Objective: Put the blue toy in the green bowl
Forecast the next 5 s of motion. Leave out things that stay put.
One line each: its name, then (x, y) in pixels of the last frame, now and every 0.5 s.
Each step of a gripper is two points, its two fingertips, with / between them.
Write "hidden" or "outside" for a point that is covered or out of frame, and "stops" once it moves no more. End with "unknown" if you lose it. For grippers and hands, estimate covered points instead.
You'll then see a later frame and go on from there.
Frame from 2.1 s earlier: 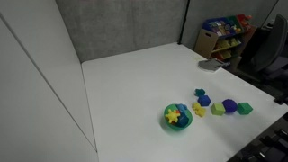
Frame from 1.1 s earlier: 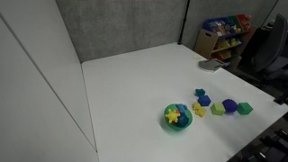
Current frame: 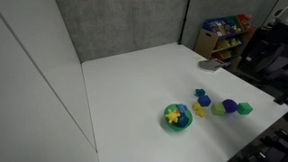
small teal toy: (200, 93) (200, 93) (200, 93) (200, 93) (200, 93) (200, 93) (200, 92) (201, 91) (200, 90) (196, 91) (191, 91)
gripper: (255, 65)/(245, 66) (239, 71)/(228, 72) (225, 77)/(213, 77) (219, 78)/(208, 79) (218, 84)/(207, 86) (212, 89)/(202, 91) (207, 90)/(198, 94) (203, 91)/(197, 95) (202, 87)/(198, 90) (196, 82)/(192, 85) (190, 87)/(186, 90)

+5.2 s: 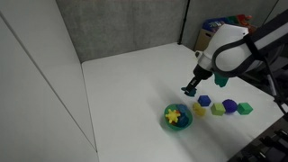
small teal toy: (189, 91) (191, 100) (192, 107) (189, 112) (183, 111) (183, 113) stops
gripper: (190, 91)/(186, 95) (191, 99)/(189, 103) (192, 107)/(191, 111) (188, 111)/(187, 116) (182, 110)/(181, 115) (182, 103)/(180, 112) (187, 94)/(184, 101) (200, 82)/(195, 87) (218, 77)/(207, 81) (236, 75)/(221, 78) (258, 66)/(242, 70)

